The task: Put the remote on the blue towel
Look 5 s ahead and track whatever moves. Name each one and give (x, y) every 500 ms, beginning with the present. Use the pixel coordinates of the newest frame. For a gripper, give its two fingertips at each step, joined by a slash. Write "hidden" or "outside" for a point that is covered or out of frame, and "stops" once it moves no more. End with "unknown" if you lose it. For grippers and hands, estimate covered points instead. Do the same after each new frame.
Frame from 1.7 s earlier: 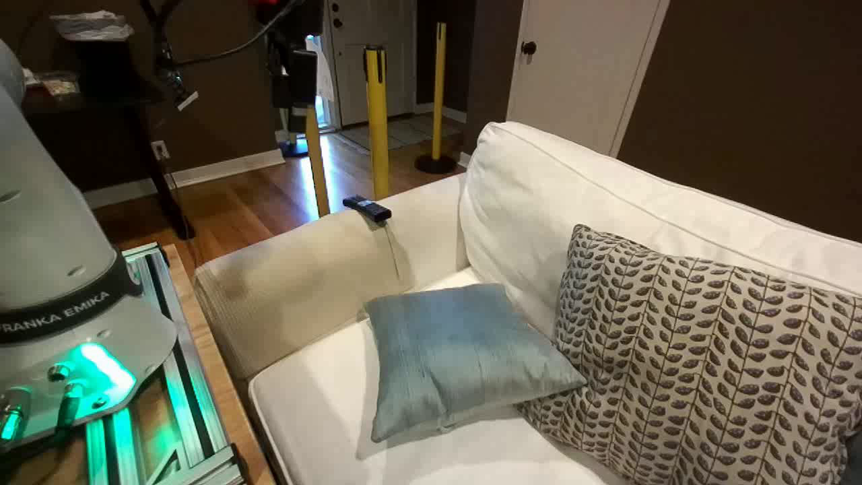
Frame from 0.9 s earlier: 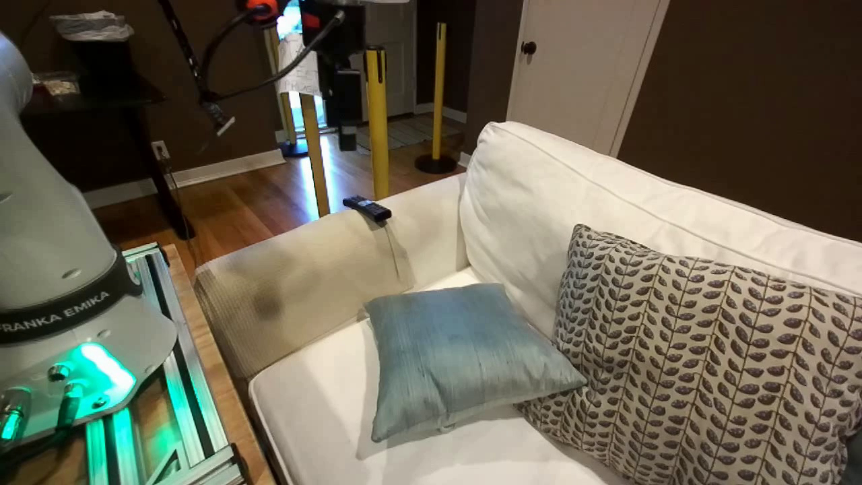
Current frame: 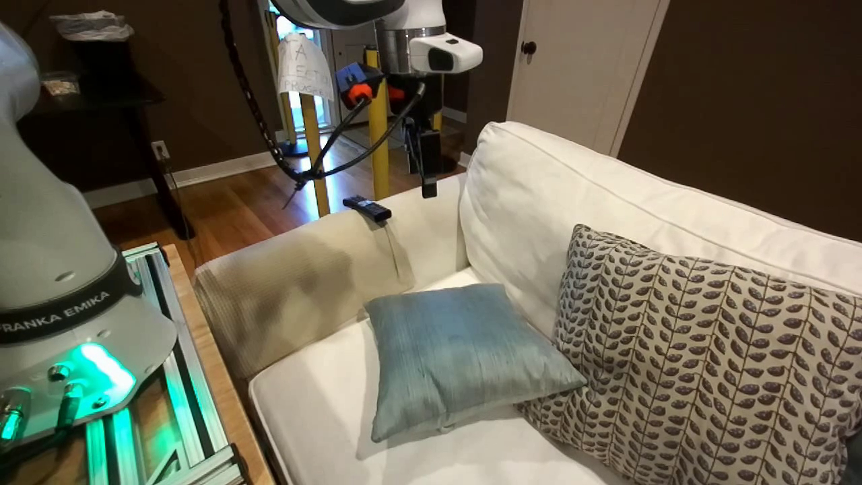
blue pillow: (459, 356) (459, 356) (459, 356) (459, 356) (460, 357) (461, 358) (459, 358) (456, 356) (459, 360) (471, 370) (483, 380)
gripper: (431, 196)/(417, 174) (434, 235)/(425, 206) (462, 280)/(458, 247) (483, 324)/(479, 291) (497, 348)/(492, 315) (502, 353)/(498, 331) (499, 344)/(498, 340) (496, 333)/(496, 331) (488, 316)/(487, 314) (500, 291)/(498, 289) (506, 307)/(504, 305)

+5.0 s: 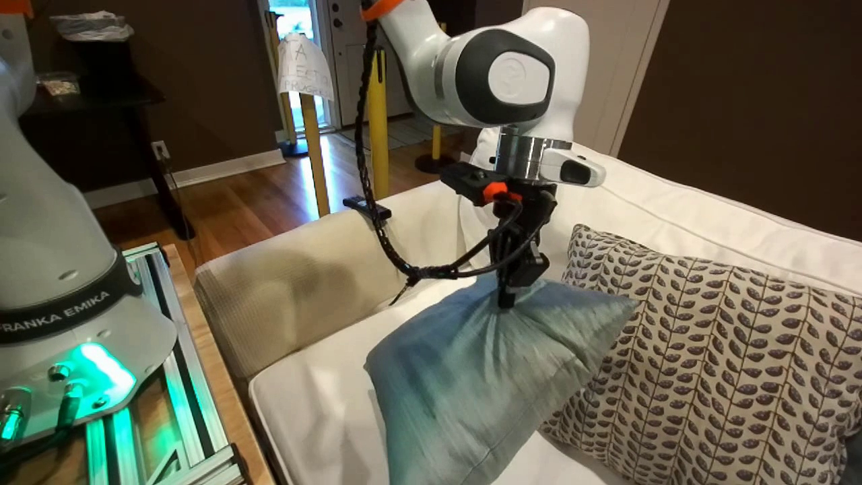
blue pillow: (483, 380) (495, 409) (506, 439) (516, 466) stops
gripper: (506, 307)/(504, 305) (522, 351)/(520, 349) (547, 395)/(544, 393) (580, 387)/(561, 367) (512, 325)/(506, 292) (443, 314)/(452, 278) (433, 329)/(446, 291) (419, 339)/(441, 302) (380, 368)/(409, 332) (382, 376)/(410, 338) (401, 397)/(426, 357)

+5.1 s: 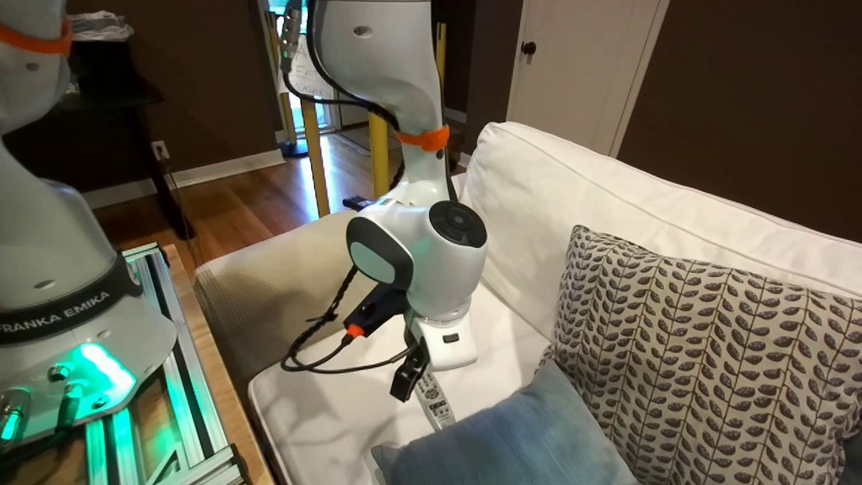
gripper: (405, 394)/(428, 354) (410, 381)/(430, 349) (407, 389)/(430, 361) (412, 402)/(434, 376) (421, 399)/(434, 385) (425, 396)/(430, 390) (424, 401)/(441, 380) (434, 404)/(454, 376) (440, 397)/(457, 368) (449, 392)/(463, 363) (428, 404)/(443, 375)

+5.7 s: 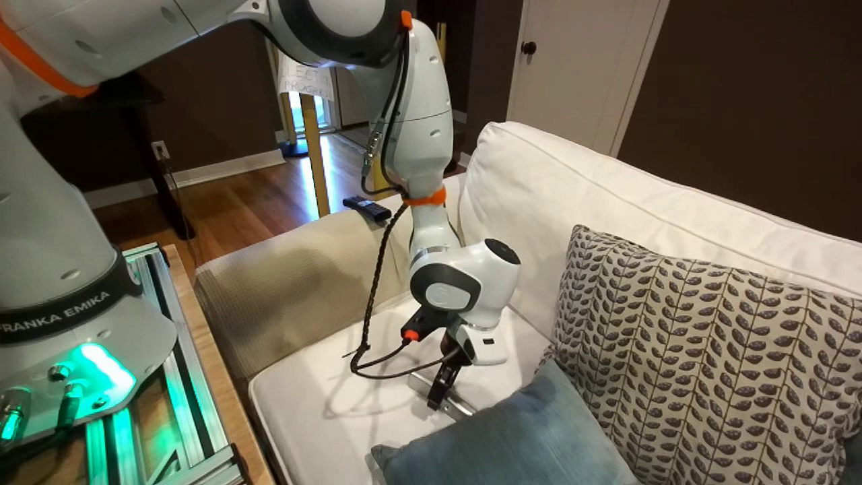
silver remote control: (444, 395) (446, 391) (444, 380) (469, 370) (508, 353) (534, 379) (558, 413) (582, 446) (563, 466) hidden (541, 459)
gripper: (432, 406)/(445, 382) (437, 398)/(441, 390) (432, 383)/(437, 375) (459, 372)/(465, 363) (497, 353)/(504, 342) (501, 356)/(508, 345) (524, 427)/(534, 412) (551, 438)/(561, 423) (541, 448)/(553, 431) outside/(567, 445) (528, 457)/(563, 402)

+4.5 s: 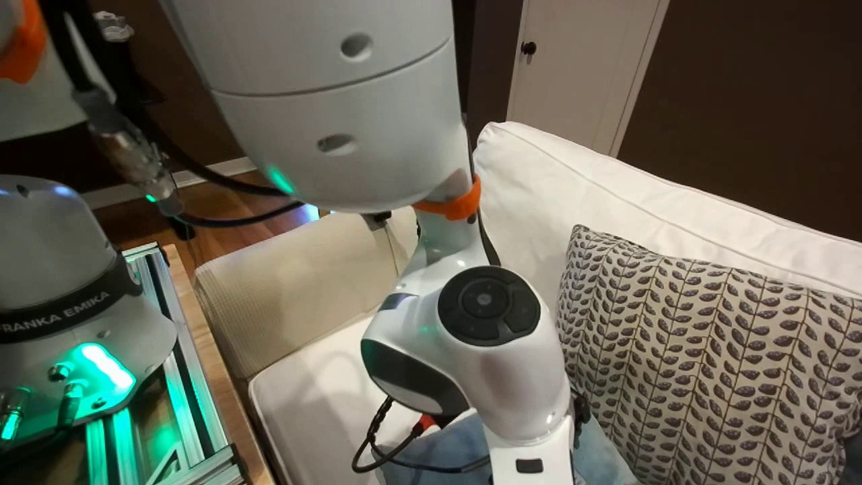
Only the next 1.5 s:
gripper: outside/(568, 444) (526, 453)/(561, 398) (528, 436)/(557, 376) (535, 441)/(559, 379)

